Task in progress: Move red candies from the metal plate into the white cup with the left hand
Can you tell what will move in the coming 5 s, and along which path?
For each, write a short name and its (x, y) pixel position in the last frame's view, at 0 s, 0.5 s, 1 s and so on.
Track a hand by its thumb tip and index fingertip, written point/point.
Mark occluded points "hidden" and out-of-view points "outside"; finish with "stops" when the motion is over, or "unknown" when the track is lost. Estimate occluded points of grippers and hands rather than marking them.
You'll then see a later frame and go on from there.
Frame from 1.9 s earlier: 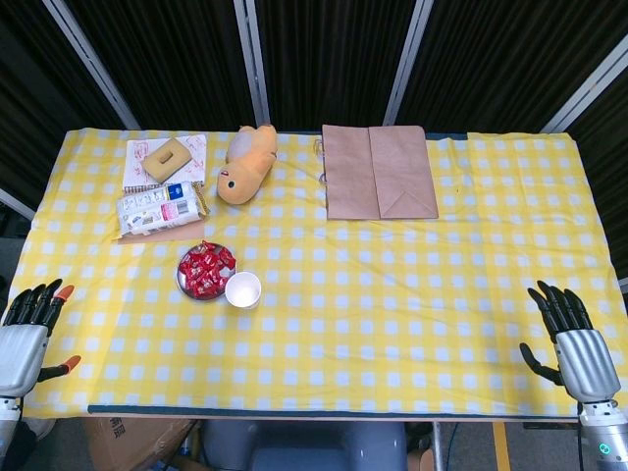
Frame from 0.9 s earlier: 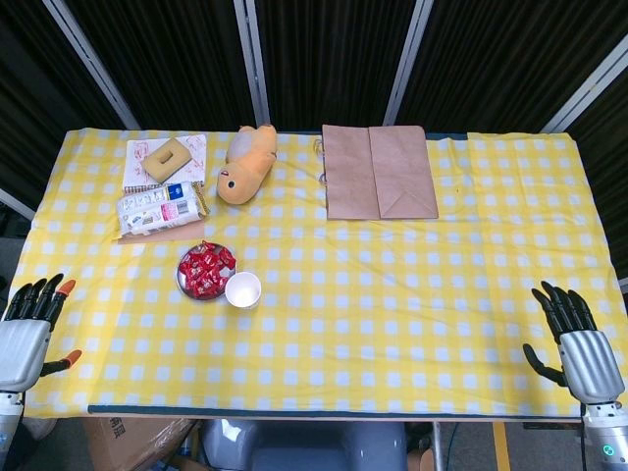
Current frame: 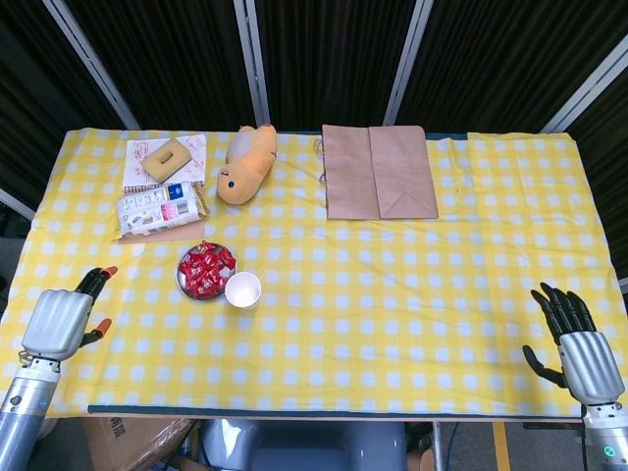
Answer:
red wrapped candy: (197, 287) (197, 287) (197, 287) (197, 287) (197, 288) (196, 288) hidden hidden (173, 302) stops
red wrapped candy: (205, 280) (205, 280) (205, 280) (205, 280) (205, 280) (205, 281) (204, 281) (201, 281) (193, 279) (190, 277) (204, 275)
left robot hand: (109, 321)/(116, 269) (144, 307)/(159, 259) (181, 301)/(192, 254) (190, 301)/(202, 258) (197, 300)/(208, 261) (199, 297)/(209, 265) (198, 292)/(207, 270) (196, 288)/(202, 271) (188, 285)/(194, 270) (184, 282)/(192, 267) (198, 281)/(206, 266)

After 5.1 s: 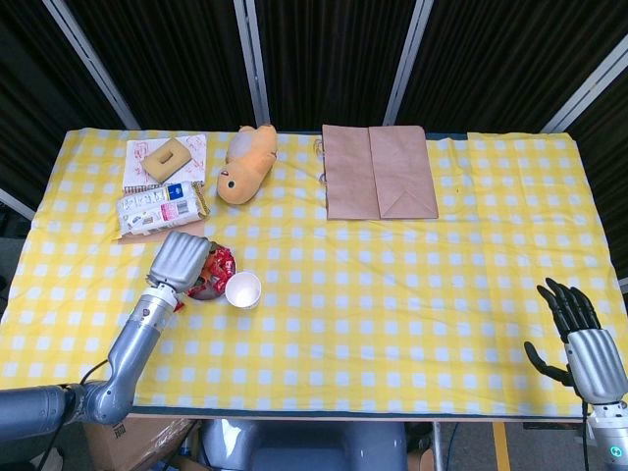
red wrapped candy: (208, 275) (239, 282) (245, 287) (245, 297) stops
left robot hand: (202, 281)/(210, 266) (231, 284)/(238, 270) (237, 290)/(244, 276) (237, 294)/(246, 274) (238, 293)/(250, 267) (231, 289)/(246, 259) (209, 284)/(225, 245) (199, 287)/(211, 254) (198, 292)/(210, 262) (198, 293)/(208, 269) (199, 290)/(207, 272)

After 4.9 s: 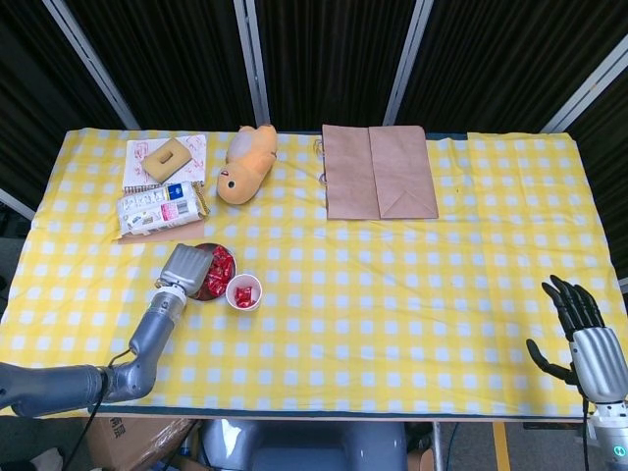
red wrapped candy: hidden hidden (202, 268) (212, 269) (235, 280) (246, 290) stops
left robot hand: (199, 290)/(207, 273) (200, 286)/(207, 270) (199, 278)/(207, 263) (208, 278)/(219, 260) (231, 287)/(242, 270) (238, 295)/(253, 268) (215, 287)/(239, 241) (172, 287)/(188, 239) (167, 277)/(184, 225) (177, 275)/(194, 225) (189, 277)/(206, 230)

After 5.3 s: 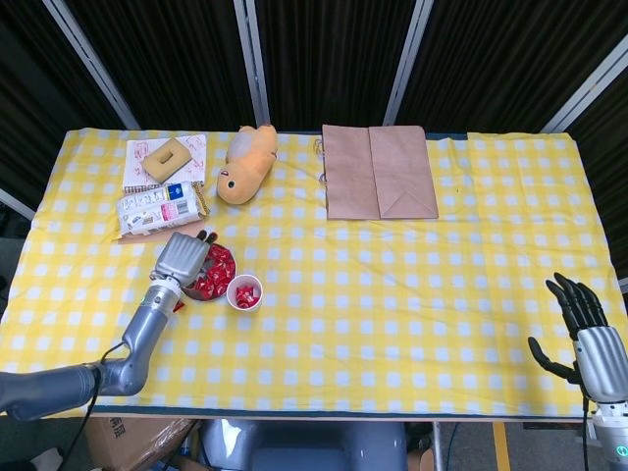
red wrapped candy: (214, 275) (214, 275) (214, 276) (214, 279) (212, 281) (211, 280) (209, 273) (215, 269) (234, 280) (243, 287) (243, 287)
left robot hand: (197, 281)/(215, 237) (193, 284)/(215, 239) (202, 294)/(227, 253) (205, 298)/(226, 264) (205, 294)/(219, 271) (205, 288)/(215, 272) (203, 281)/(213, 265) (210, 277)/(222, 259) (229, 287)/(242, 269) (236, 294)/(253, 268) (224, 291)/(250, 251)

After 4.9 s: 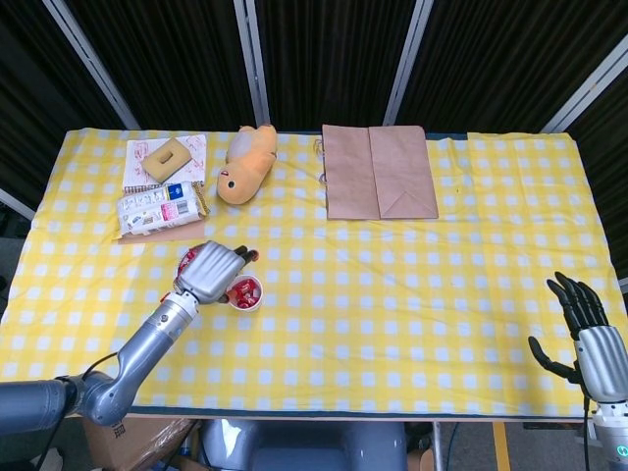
red wrapped candy: hidden (197, 288) (197, 288) (198, 288) (201, 286) (203, 284) (206, 278) (217, 271) (238, 281) (246, 289) (246, 290)
left robot hand: (234, 294)/(257, 257) (197, 283)/(221, 239) (186, 288)/(203, 251) (190, 297)/(205, 265) (194, 296)/(207, 269) (197, 293)/(209, 272) (200, 287)/(211, 268) (213, 280)/(224, 258) (233, 292)/(246, 269) (236, 299)/(251, 272) (217, 297)/(237, 265)

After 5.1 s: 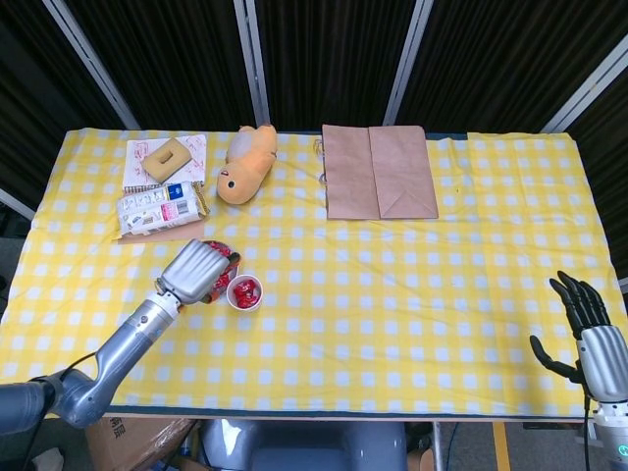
red wrapped candy: (172, 302) (172, 302) (172, 302) (172, 302) (172, 303) (173, 303) (180, 297) (207, 285) (238, 288) (248, 292) (248, 290)
left robot hand: (213, 296)/(234, 264) (151, 309)/(177, 278) (156, 317)/(178, 287) (162, 317)/(183, 291) (165, 314)/(183, 295) (168, 312)/(182, 298) (174, 306)/(188, 290) (201, 293)/(216, 276) (231, 297)/(248, 278) (226, 300)/(245, 275) (196, 288)/(211, 259)

